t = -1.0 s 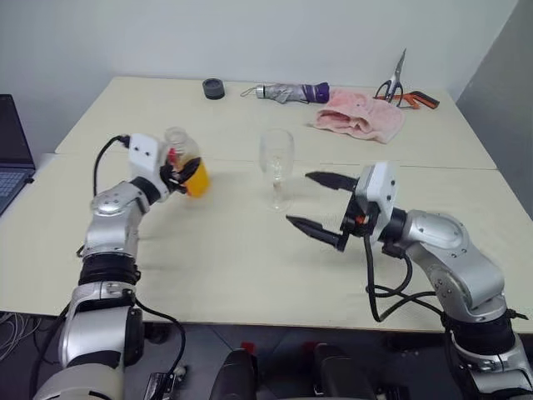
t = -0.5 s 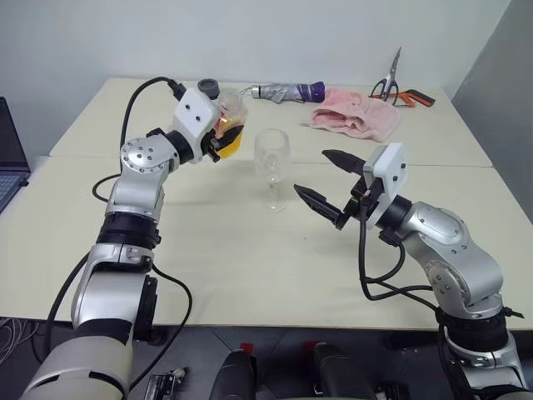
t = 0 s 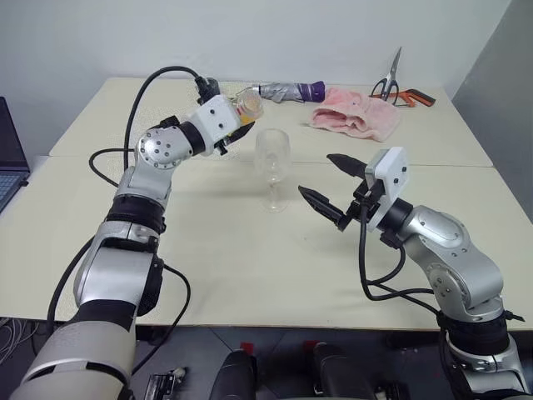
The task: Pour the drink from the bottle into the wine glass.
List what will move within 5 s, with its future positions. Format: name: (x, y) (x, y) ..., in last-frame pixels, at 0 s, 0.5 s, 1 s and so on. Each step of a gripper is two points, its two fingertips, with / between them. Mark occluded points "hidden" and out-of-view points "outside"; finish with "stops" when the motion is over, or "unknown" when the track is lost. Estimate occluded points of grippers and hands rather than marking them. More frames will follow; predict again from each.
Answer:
clear bottle of orange drink: (235, 117) (239, 109) (238, 103) (238, 98) (237, 93) (236, 88) (235, 84) (232, 84) (230, 81) (229, 77) (228, 76)
left gripper: (255, 122)/(228, 97) (253, 124)/(249, 92) (247, 119)/(254, 88) (244, 114)/(256, 84) (241, 107)/(256, 78) (239, 102)/(255, 74) (238, 99)/(255, 71) (236, 99)/(252, 72) (233, 96)/(250, 68) (231, 92)/(249, 65) (231, 91)/(248, 63)
right gripper: (326, 156)/(298, 186) (330, 157)/(301, 186) (330, 162)/(301, 193) (330, 167)/(301, 197) (327, 170)/(298, 201) (324, 173)/(296, 204) (322, 172)/(294, 202) (317, 173)/(288, 202) (316, 174)/(287, 204) stops

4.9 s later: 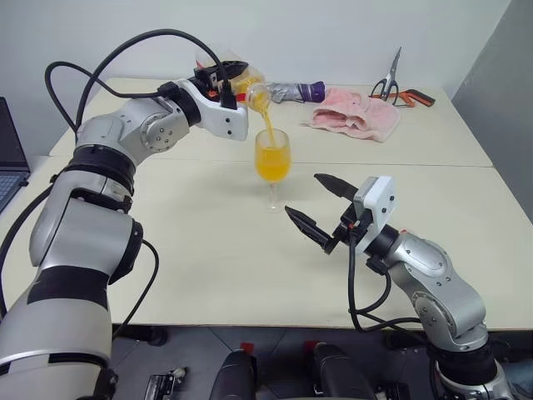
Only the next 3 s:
clear bottle of orange drink: (228, 76) (227, 74) (235, 92) (197, 130) (165, 161) (156, 169) (156, 169)
left gripper: (231, 91)/(248, 63) (230, 89)/(247, 62) (246, 100)/(248, 69) (210, 127)/(188, 114) (176, 152)/(145, 149) (173, 163)/(128, 161) (177, 169)/(121, 168)
right gripper: (313, 175)/(284, 206) (312, 176)/(283, 207) (312, 177)/(282, 208) (297, 179)/(273, 216) (284, 175)/(262, 213) (276, 173)/(255, 212) (273, 177)/(255, 218)

